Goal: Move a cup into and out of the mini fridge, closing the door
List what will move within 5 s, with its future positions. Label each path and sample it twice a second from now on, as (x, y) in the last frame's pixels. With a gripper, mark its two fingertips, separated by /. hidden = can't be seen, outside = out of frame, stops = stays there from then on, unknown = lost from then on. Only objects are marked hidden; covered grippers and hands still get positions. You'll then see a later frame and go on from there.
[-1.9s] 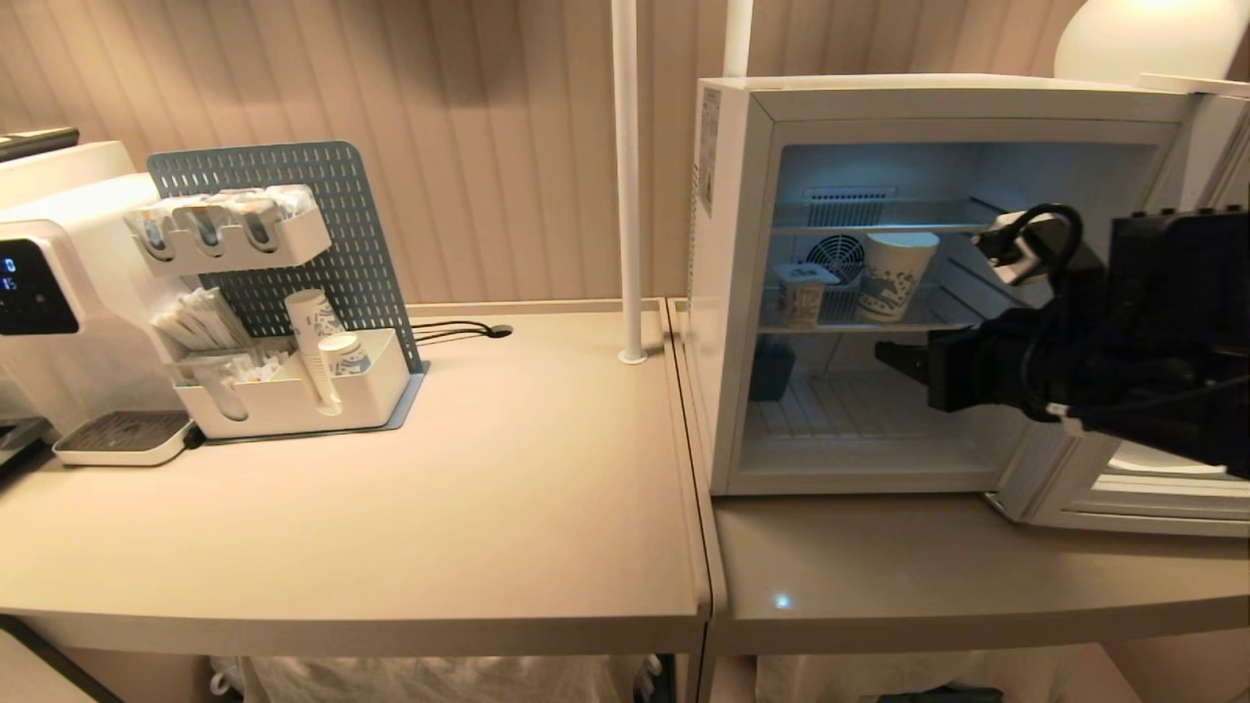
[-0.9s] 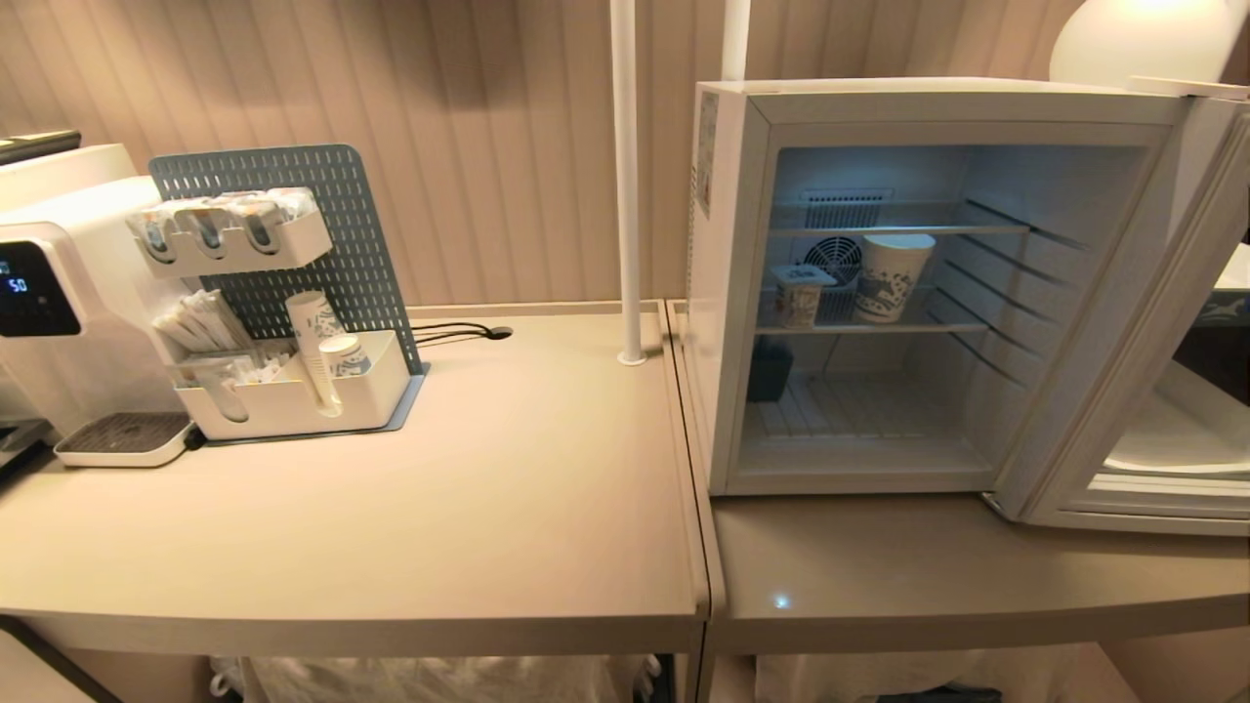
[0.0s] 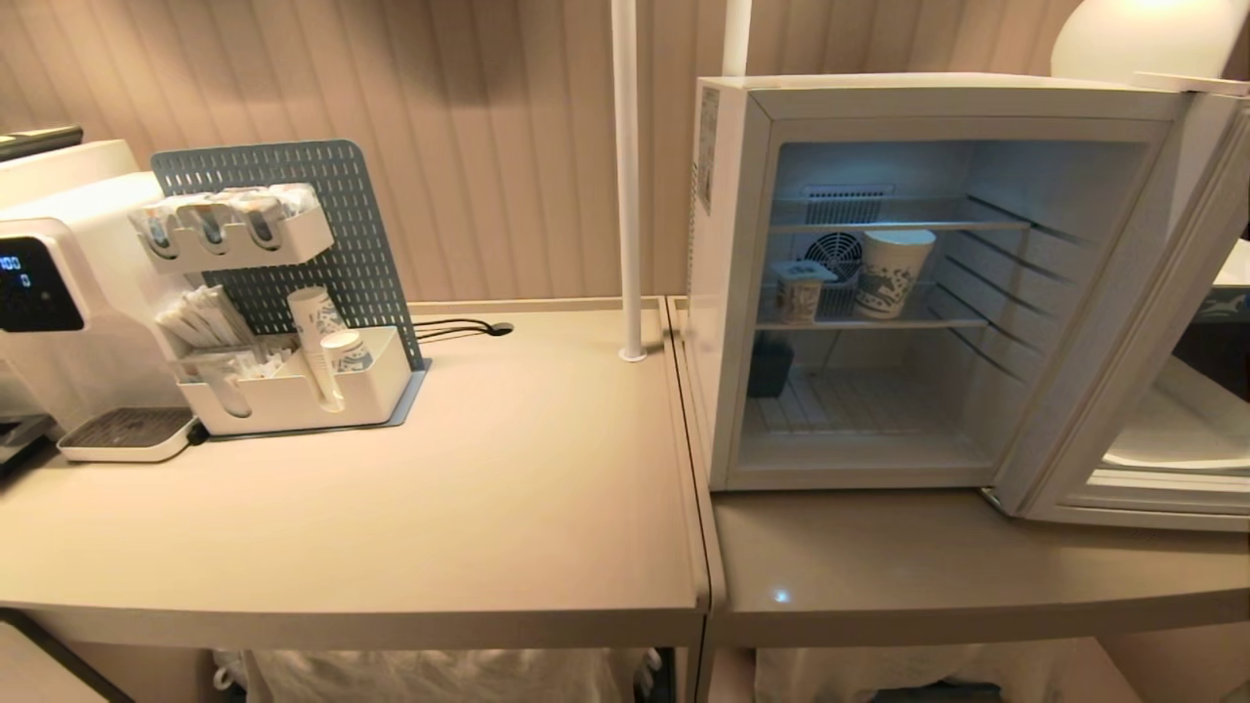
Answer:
mini fridge door with glass window: (1207, 328) (1178, 317) (1126, 313) (1073, 310) (1020, 307) (932, 307) (874, 306) (860, 306) (847, 305) stops
robot's right gripper: outside outside outside outside outside outside outside (1023, 467)/(1025, 466) outside (1210, 237)/(1213, 237) (1140, 246)/(1141, 246)

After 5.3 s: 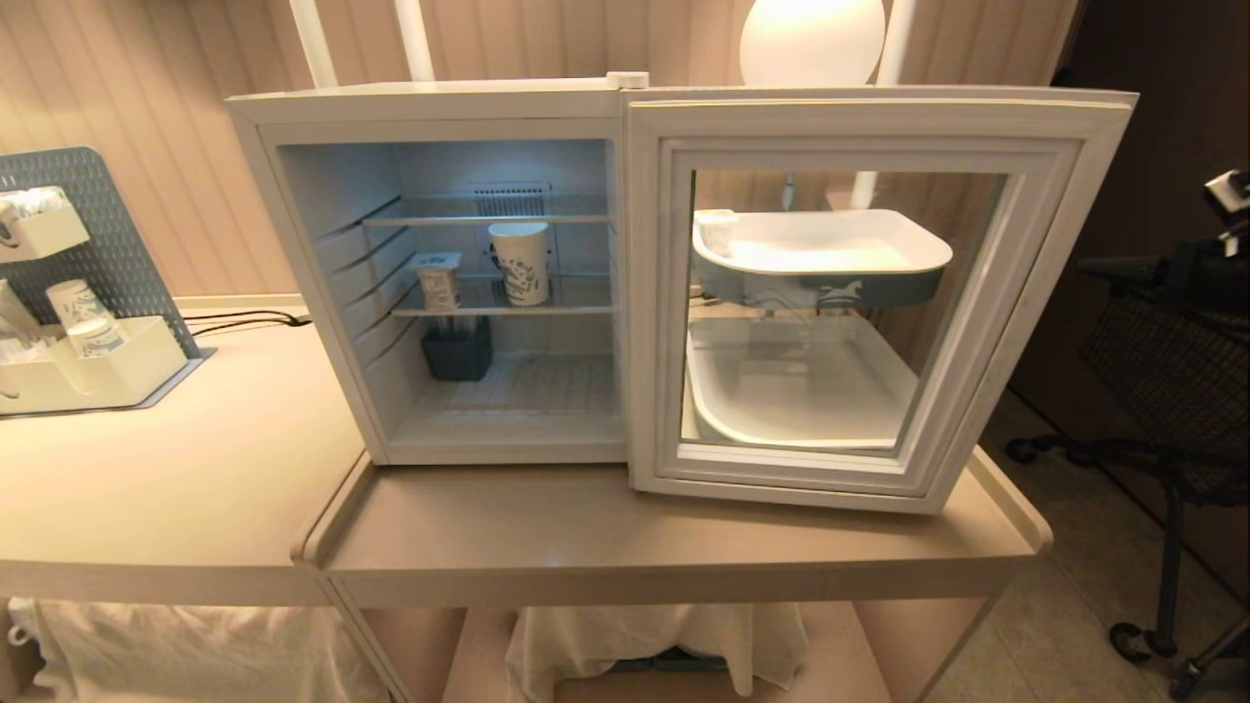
mini fridge door with glass window: (844, 305) (846, 305) (852, 307) (860, 317) (888, 348) (852, 384) (745, 398) (568, 391) (398, 374) (417, 325) (458, 298)
robot's right gripper: (1058, 274)/(1058, 274) (930, 308)/(930, 308) (949, 311)/(950, 312) (970, 315)/(971, 316) (1014, 319)/(1015, 320) (1026, 374)/(1026, 375) (880, 394)/(882, 393) (601, 389)/(604, 388) (472, 351)/(476, 350) (501, 360)/(504, 359) (567, 353)/(569, 352)

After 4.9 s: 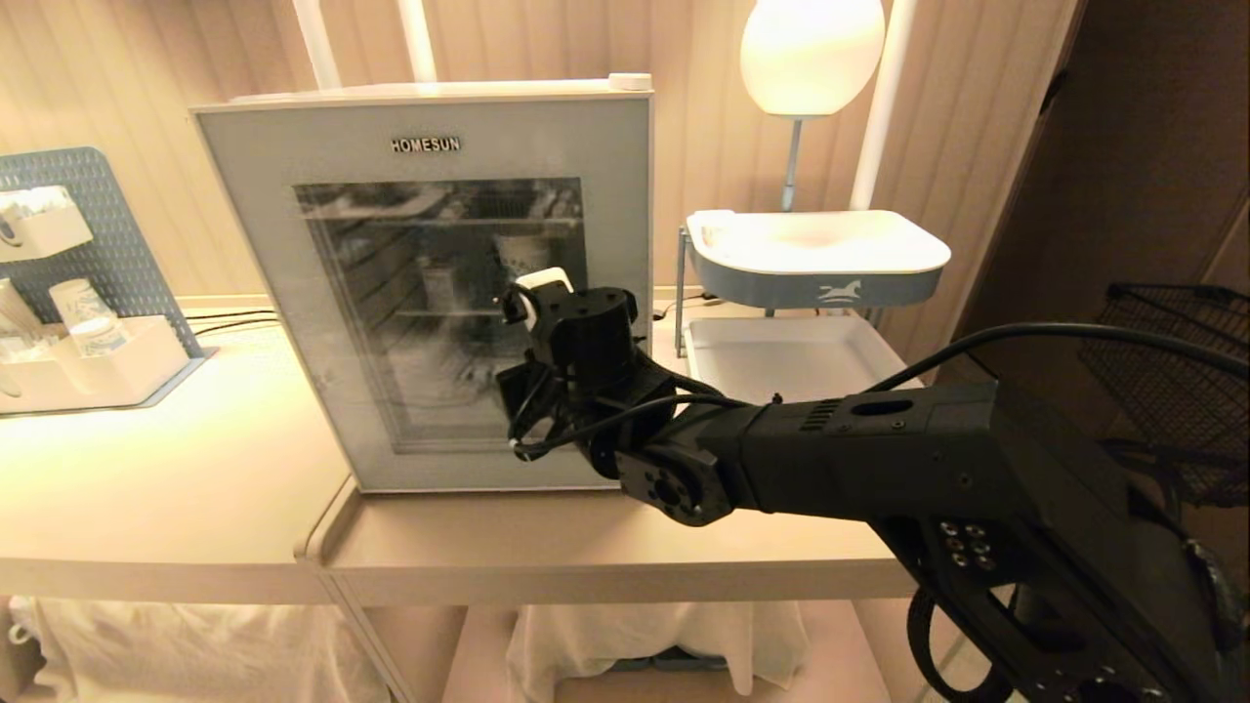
mini fridge door with glass window: (457, 299) (461, 297) (458, 297) (458, 297) (460, 297) (461, 297) (509, 294) (589, 293) (630, 292) (693, 295) (738, 307)
robot's right gripper: (554, 358)/(556, 357) (608, 303)/(610, 303) (1169, 22)/(1173, 22) outside outside outside stops

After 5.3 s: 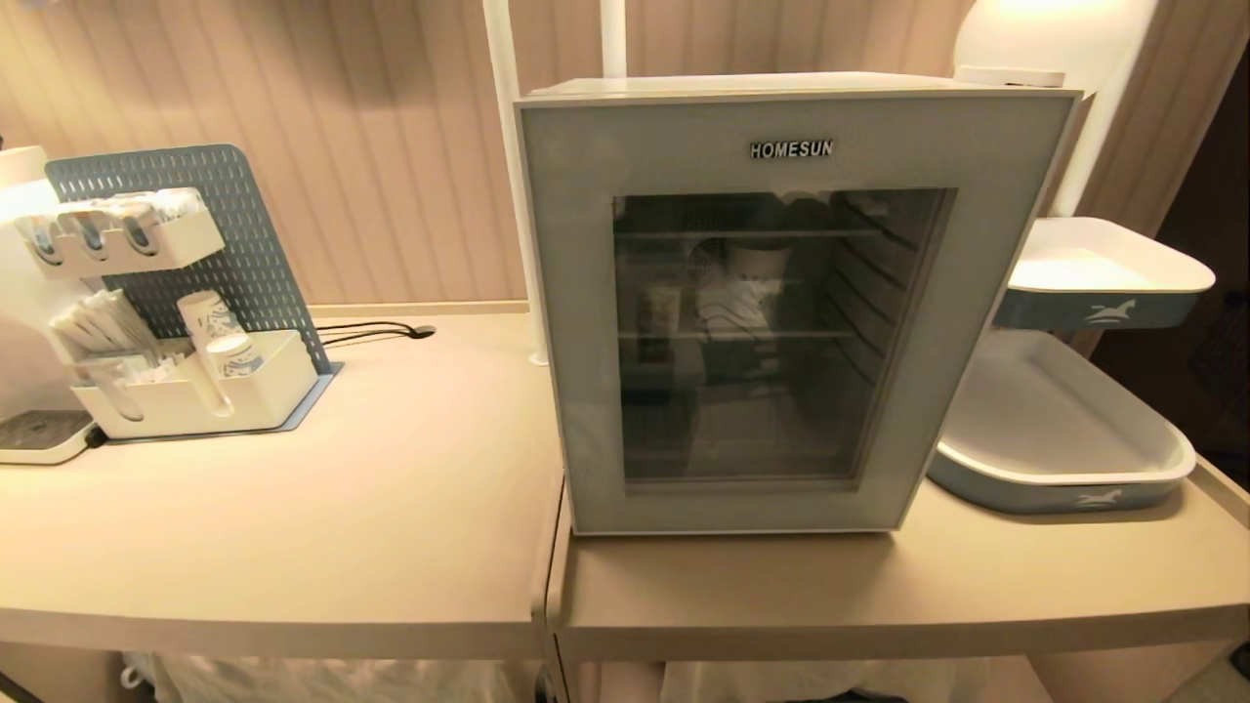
mini fridge door with glass window: (768, 314) (768, 314) (768, 314) (768, 314) (768, 314) (768, 314) (768, 314) (771, 314) (768, 318) (797, 373) (1028, 430)
robot's left gripper: outside outside outside (229, 207)/(253, 191) (396, 329)/(352, 343) (483, 369)/(466, 399) (534, 364)/(547, 399) (573, 340)/(599, 363) (561, 368)/(581, 391) (582, 438)/(566, 531) (541, 614)/outside

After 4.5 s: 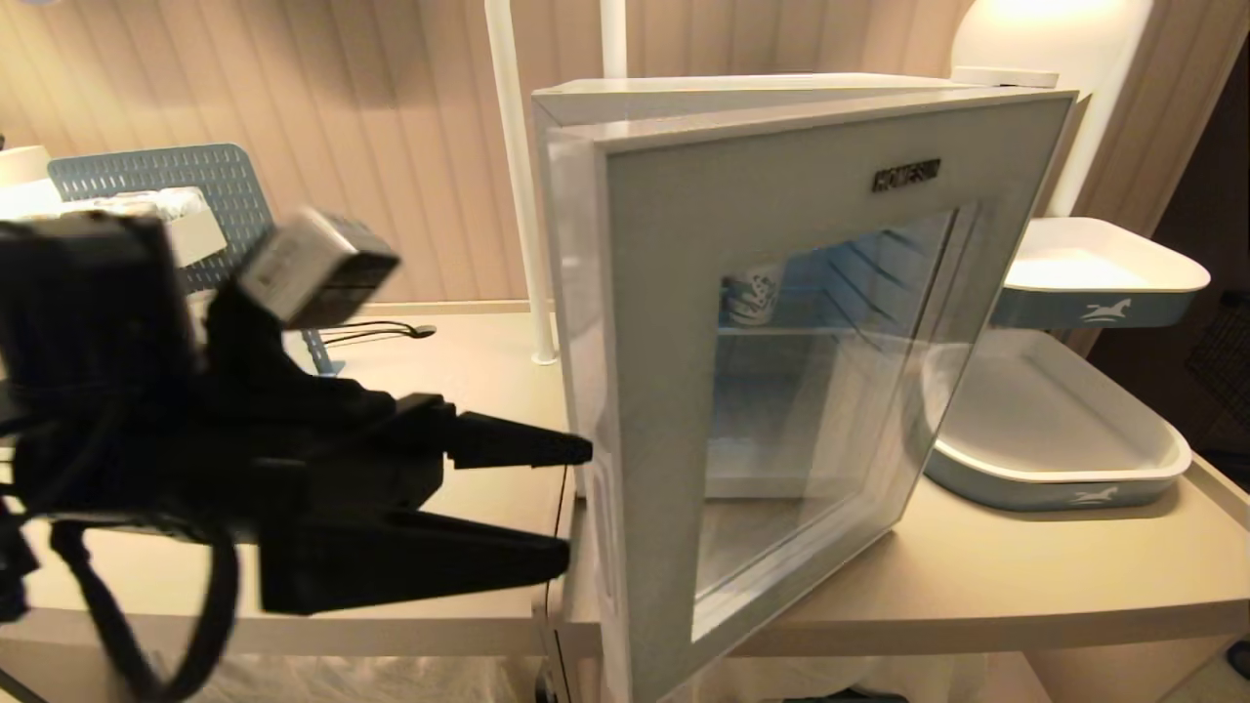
mini fridge door with glass window: (799, 377) (1034, 430) (1114, 432) (1118, 426) (1119, 426) (1119, 426) (1119, 426) (1093, 406) (1043, 370) (1019, 349) (1065, 344)
robot's left gripper: (588, 442)/(565, 554) (529, 626)/outside (165, 508)/outside outside outside outside outside outside stops

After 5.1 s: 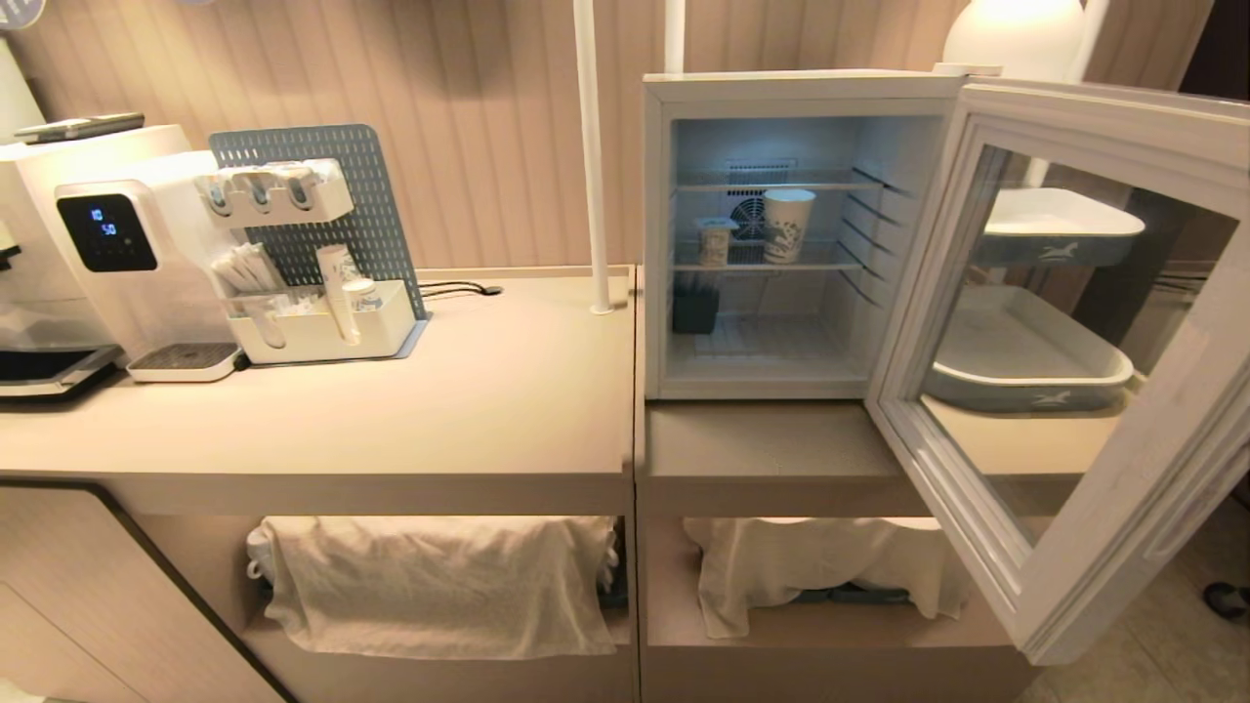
mini fridge door with glass window: (1074, 344) (1130, 342) (1170, 342) (1187, 352) (1211, 377) (1231, 430) (1236, 449) stops
robot's right gripper: outside outside outside outside outside outside outside (1199, 373)/(1201, 373) (938, 353)/(940, 352) (921, 330)/(923, 330) (932, 352)/(934, 352)

